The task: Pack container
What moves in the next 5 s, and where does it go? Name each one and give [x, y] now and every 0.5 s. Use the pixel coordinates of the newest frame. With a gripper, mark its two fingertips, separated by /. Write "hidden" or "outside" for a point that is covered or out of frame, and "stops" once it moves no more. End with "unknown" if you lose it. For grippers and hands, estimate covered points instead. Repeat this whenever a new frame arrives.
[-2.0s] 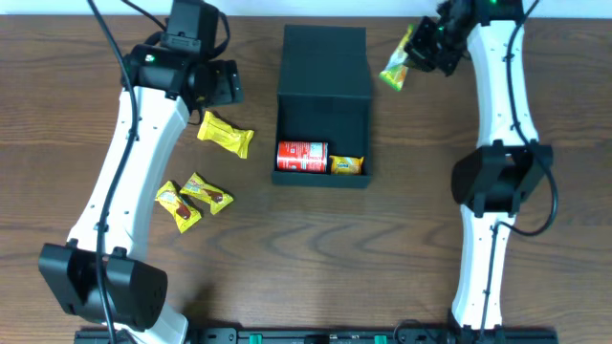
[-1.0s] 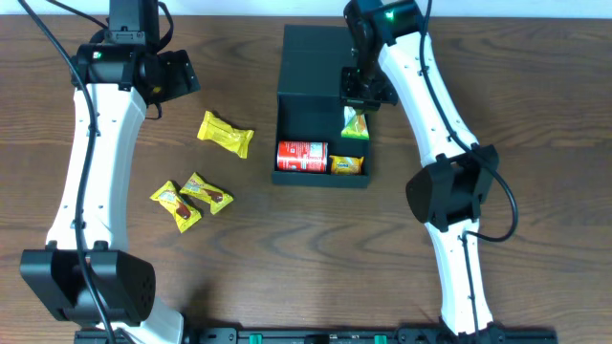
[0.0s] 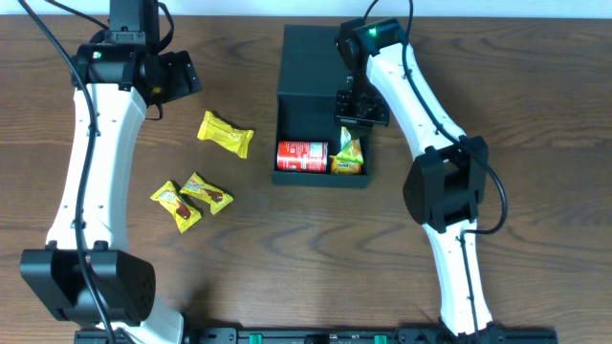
plain yellow snack packet: [226, 135] [226, 135] [226, 135] [226, 135] [226, 135] [226, 135] [226, 135] [226, 134] [225, 119] [242, 74] [318, 89]
robot's left gripper: [136, 96]/[184, 81] [136, 97]/[184, 82] [150, 112]/[196, 103] [194, 146]/[223, 116] [228, 152]/[243, 120] [220, 146]/[231, 116] [218, 146]/[230, 119] [222, 147]/[234, 120] [221, 138]/[226, 128] [240, 65]/[247, 62] [326, 88]/[333, 91]
robot's right gripper: [354, 137]/[354, 137] [350, 134]/[362, 136] [363, 58]/[397, 64] [420, 30]/[462, 41] [420, 34]/[463, 45] [419, 37]/[465, 48] [419, 39]/[466, 50] stops

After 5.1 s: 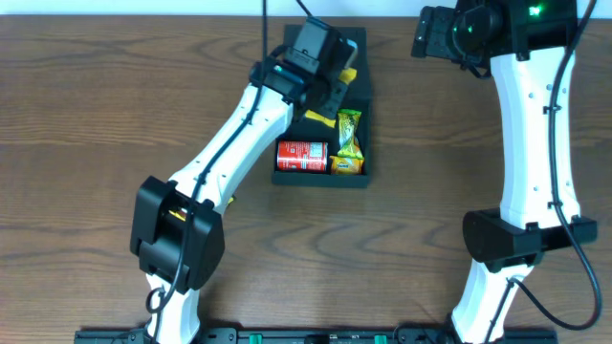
plain yellow snack packet: [333, 97] [332, 107] [329, 118] [331, 127] [329, 130] stops
robot's left gripper: [328, 95]/[335, 98] [328, 105]/[333, 106] [326, 116]/[331, 116] [327, 126]/[333, 127] [314, 125]/[347, 127] [315, 126]/[335, 127] [316, 93]/[338, 94] [186, 125]/[211, 113] [200, 193]/[220, 176] [204, 212]/[221, 193] [204, 206]/[220, 187]
robot's right gripper: [422, 41]/[472, 50] [437, 43]/[487, 55] [437, 44]/[487, 56] [437, 44]/[487, 56] [437, 44]/[488, 56] [437, 44]/[488, 56] [436, 43]/[488, 55] [437, 43]/[489, 55] [447, 43]/[500, 56] stops

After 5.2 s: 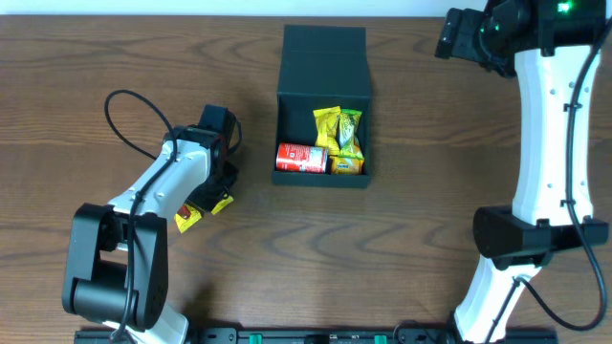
yellow and brown snack packet: [207, 193] [208, 194] [214, 171] [245, 135] [299, 106] [303, 113] [303, 123] [303, 128] stops
robot's left gripper: [207, 202]/[218, 189] [209, 203]/[215, 196] [213, 199]/[213, 198] [256, 91]/[257, 90] [303, 109]/[304, 109] [305, 128]/[305, 128] [297, 133]/[320, 135] [288, 102]/[306, 102] [164, 165]/[176, 157] [169, 217]/[190, 202] [174, 217]/[195, 200]

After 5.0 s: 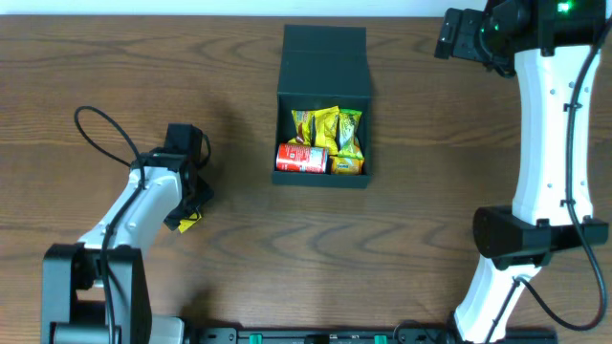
yellow and brown snack packet: [176, 206] [180, 198] [184, 166] hidden [292, 108] [291, 119] [292, 126] stops
robot's left gripper: [174, 217]/[195, 200] [180, 219]/[191, 211] [191, 150]/[192, 149] [270, 96]/[271, 96] [294, 117]/[295, 117] [291, 129]/[291, 129] [280, 134]/[308, 133] [290, 107]/[314, 106] [287, 44]/[288, 44] [240, 67]/[241, 66] [262, 87]/[262, 86]
robot's right gripper: [446, 43]/[504, 56] [446, 44]/[504, 57] [446, 44]/[504, 56] [447, 45]/[503, 57] [447, 57]/[504, 68] [447, 58]/[504, 70] [446, 58]/[505, 70] [446, 57]/[505, 69] [454, 47]/[457, 47] [397, 88]/[397, 88] [380, 103]/[380, 103]

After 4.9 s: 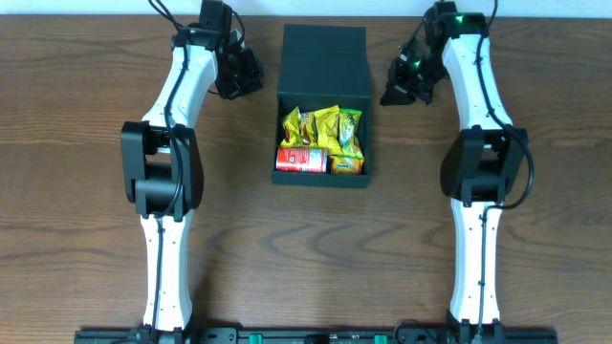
dark box with hinged lid: [323, 106] [323, 104] [323, 101] [323, 98] [322, 95] [321, 91] [323, 100] [324, 110] [323, 130] [322, 141] [322, 141]
robot's left gripper: [260, 86]/[261, 86] [266, 83]/[266, 83] [269, 83]/[269, 83] [267, 83]/[267, 82] [265, 63]/[266, 62] [276, 49]/[277, 48] [291, 43]/[291, 42] [301, 47]/[301, 46] [304, 49]/[304, 48] [291, 55]/[291, 54] [269, 28]/[270, 28]
robot's right gripper: [382, 102]/[382, 102] [371, 100]/[371, 100] [360, 93]/[360, 93] [360, 79]/[360, 79] [355, 72]/[355, 72] [355, 70]/[355, 70] [355, 70]/[355, 70] [362, 63]/[362, 63] [363, 60]/[363, 60] [370, 74]/[370, 74] [414, 35]/[414, 35]

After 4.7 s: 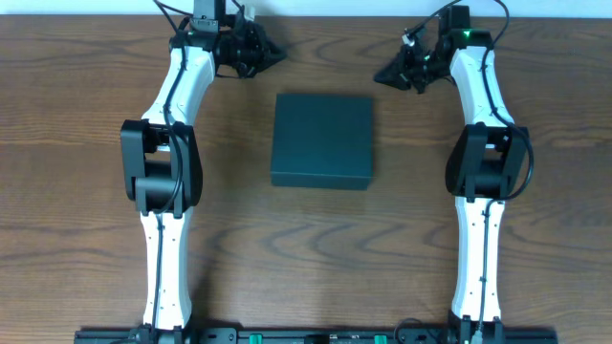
robot's left gripper: [283, 52]/[283, 52] [266, 18]/[266, 18] [250, 62]/[251, 62] [186, 109]/[187, 110] [169, 155]/[227, 164] [168, 159]/[227, 167] [113, 161]/[183, 165] [100, 220]/[164, 213] [146, 217]/[198, 215] [161, 223]/[209, 222] [161, 223]/[209, 223]
robot's right gripper: [379, 78]/[379, 78] outside [437, 54]/[437, 54] [466, 97]/[466, 97] [428, 161]/[489, 150] stops

